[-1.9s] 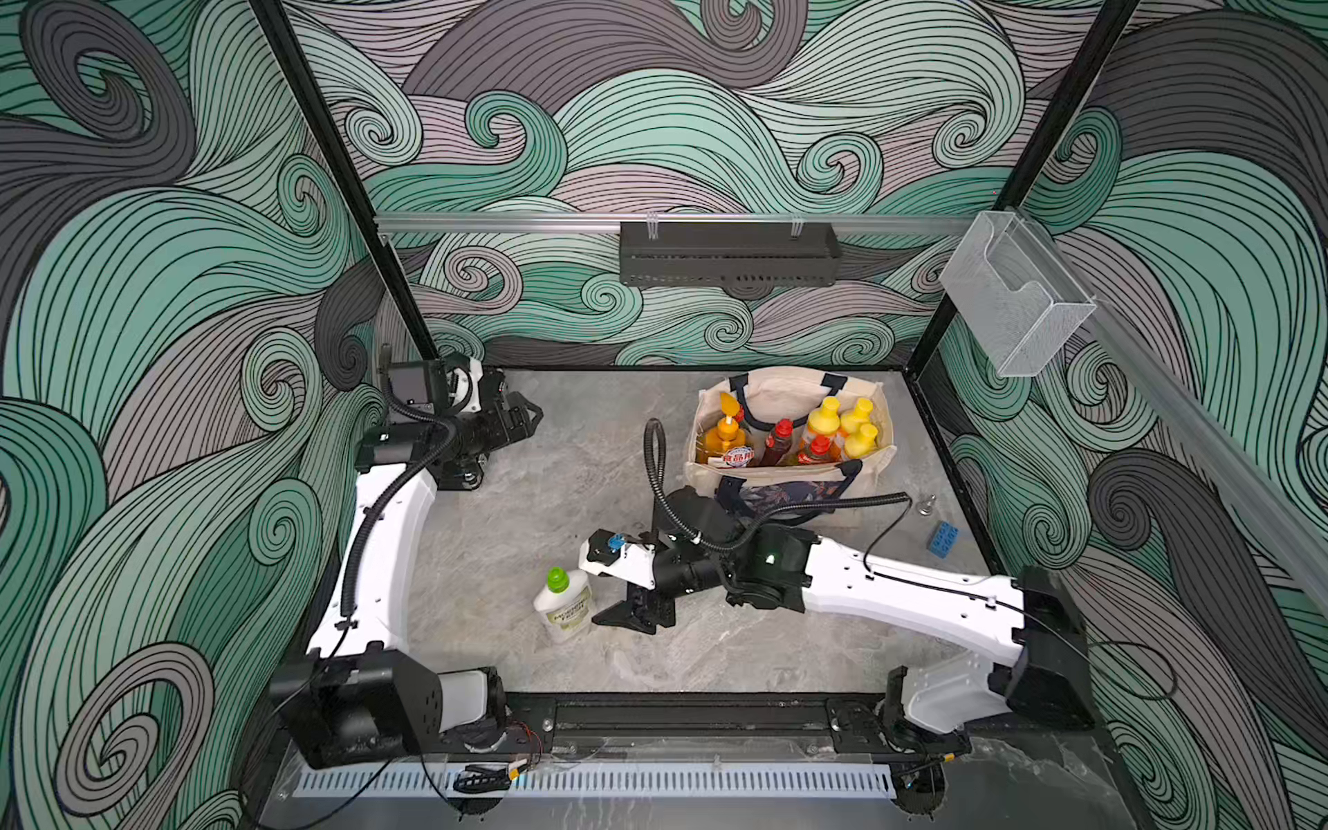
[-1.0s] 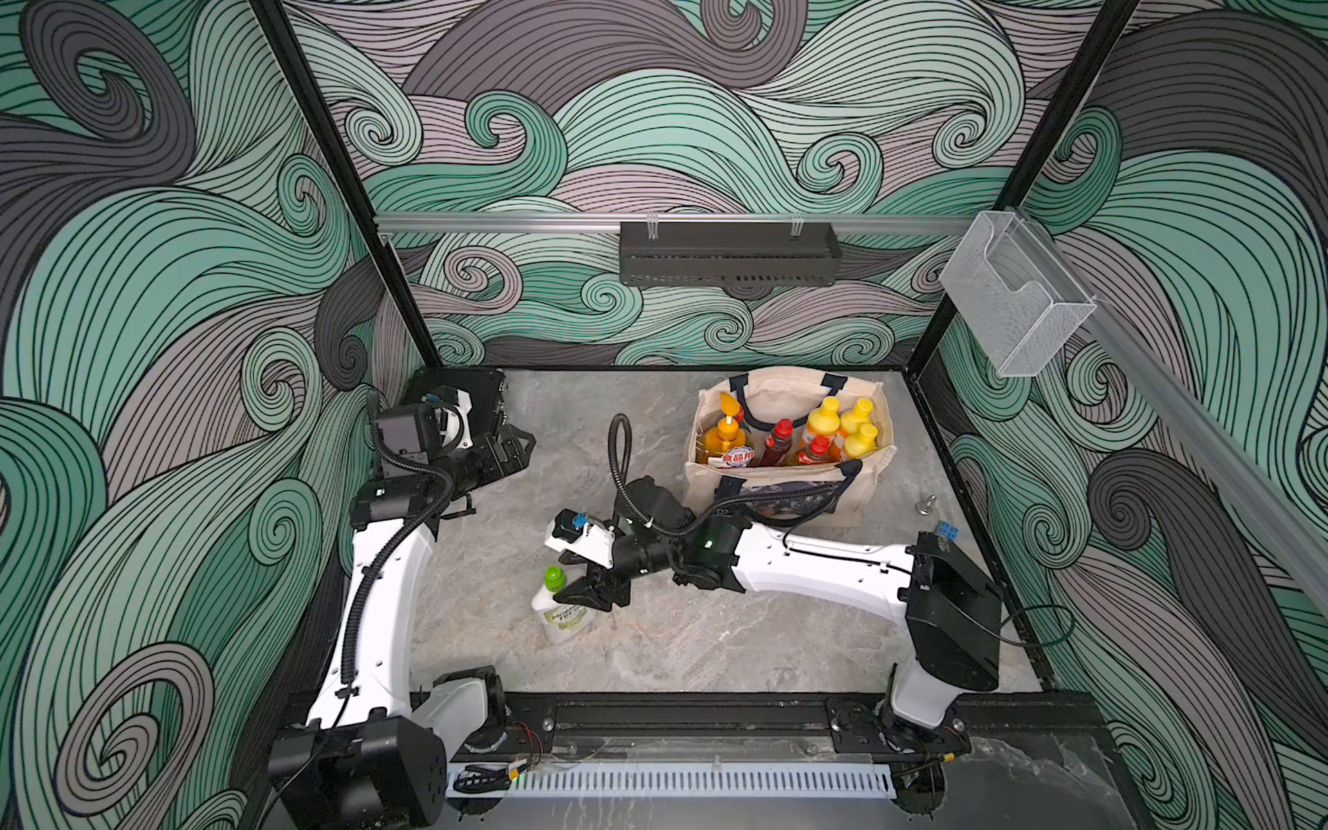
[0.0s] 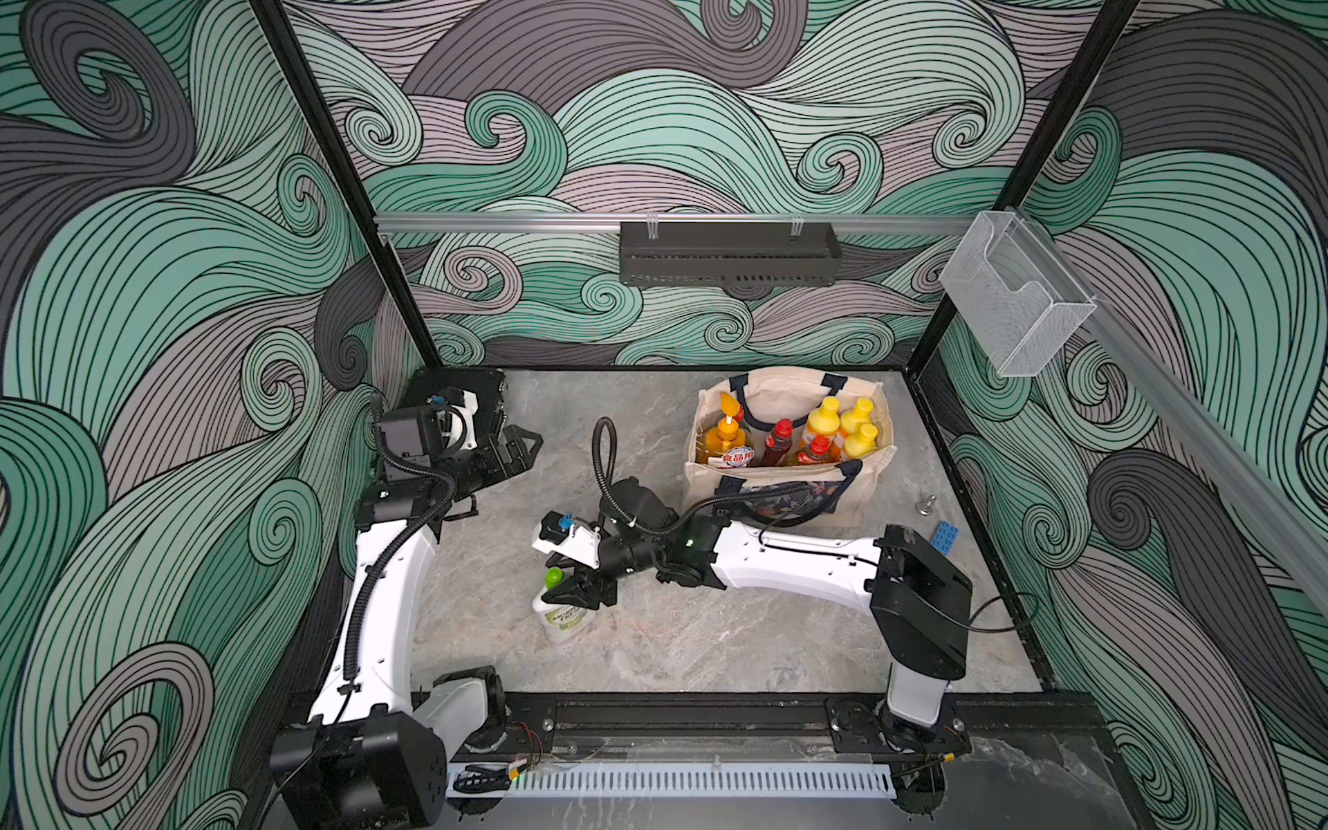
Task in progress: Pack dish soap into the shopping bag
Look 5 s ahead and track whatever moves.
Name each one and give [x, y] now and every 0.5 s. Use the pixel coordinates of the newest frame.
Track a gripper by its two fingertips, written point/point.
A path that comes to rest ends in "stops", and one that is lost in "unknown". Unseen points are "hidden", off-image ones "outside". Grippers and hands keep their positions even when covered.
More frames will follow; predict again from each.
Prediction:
white dish soap bottle with green cap: [560, 604] [560, 604] [562, 602] [569, 593] [602, 569] [650, 527] [666, 483] [682, 458] [716, 431] [739, 399] [768, 384]
left gripper: [544, 438]/[533, 454] [544, 438]/[533, 454] [544, 438]/[533, 454] [544, 438]/[533, 454] [556, 432]/[546, 446] [585, 417]/[575, 432] [602, 398]/[593, 413] [621, 400]/[613, 413] [635, 399]/[626, 411] [655, 405]/[647, 417] [689, 419]/[683, 432]
right gripper: [539, 598]/[558, 575] [539, 589]/[556, 571] [539, 588]/[556, 567] [548, 579]/[567, 558] [585, 554]/[602, 537] [633, 504]/[652, 486] [650, 456]/[668, 440] [665, 427]/[684, 411] [698, 390]/[717, 375] [730, 354]/[749, 342] [755, 334]/[774, 322]

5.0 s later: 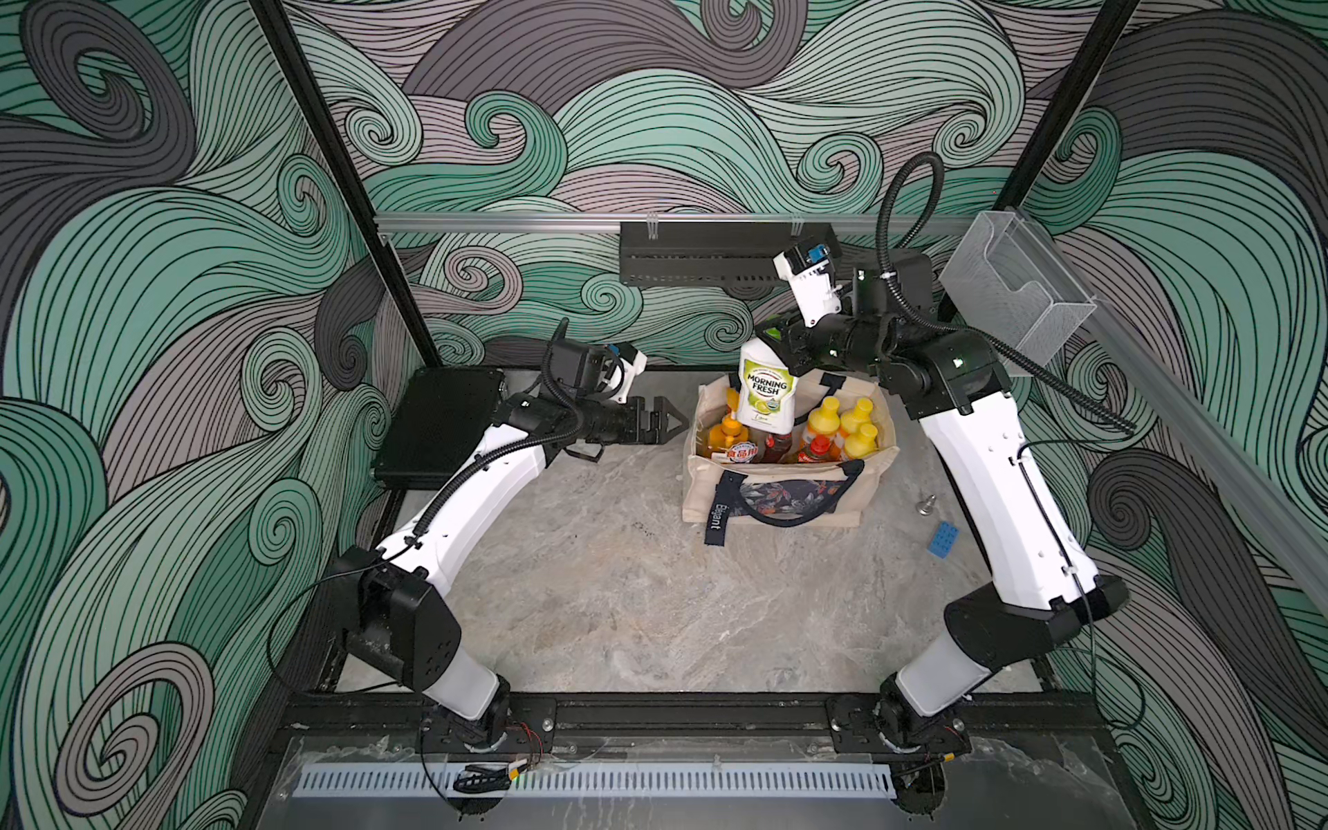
white dish soap bottle with green cap: [768, 384] [770, 376] [772, 380] [773, 401] [775, 422] [776, 438] stops
left gripper: [689, 419]/[683, 432] [705, 425]/[699, 438] [705, 425]/[699, 438] [702, 396]/[696, 408] [698, 366]/[692, 379] [701, 349]/[695, 361] [722, 372]/[712, 384] [728, 387]/[719, 400] stops
right gripper: [755, 334]/[774, 322] [766, 332]/[784, 322] [761, 332]/[780, 322] [776, 345]/[792, 335] [790, 358]/[804, 349] [806, 371]/[819, 362] [830, 381]/[837, 368] [846, 393]/[850, 378] stops

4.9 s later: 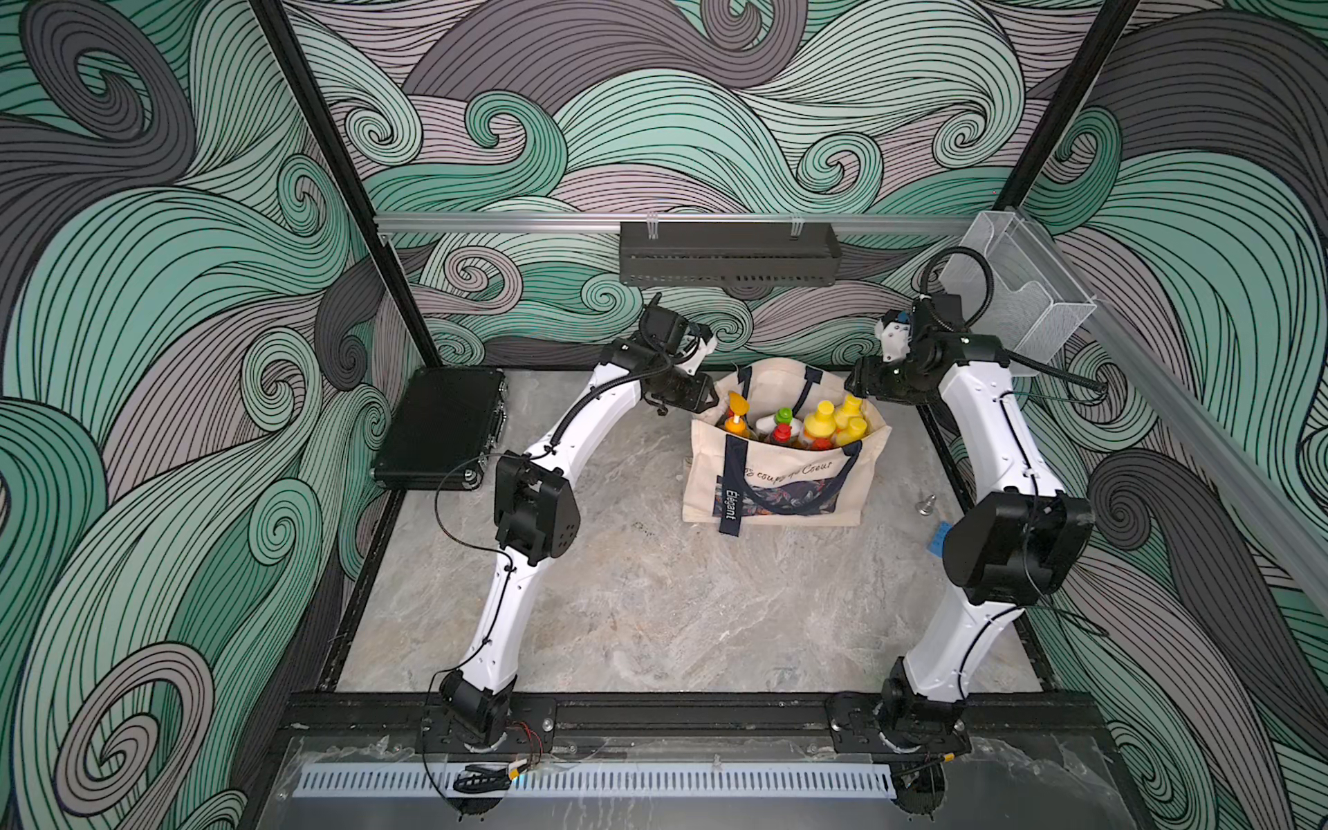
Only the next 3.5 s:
left gripper: [720, 394]/[712, 407] [721, 396]/[713, 408] [720, 398]/[711, 411] [718, 398]/[710, 413] [711, 386]/[702, 403] [700, 365]/[690, 386] [608, 389]/[604, 412] [539, 454]/[540, 477]
right gripper: [844, 386]/[853, 373] [853, 393]/[859, 381] [861, 399]/[865, 386] [866, 402]/[870, 389] [871, 398]/[876, 386] [877, 391]/[883, 378] [908, 438]/[918, 420] [884, 503]/[895, 483]

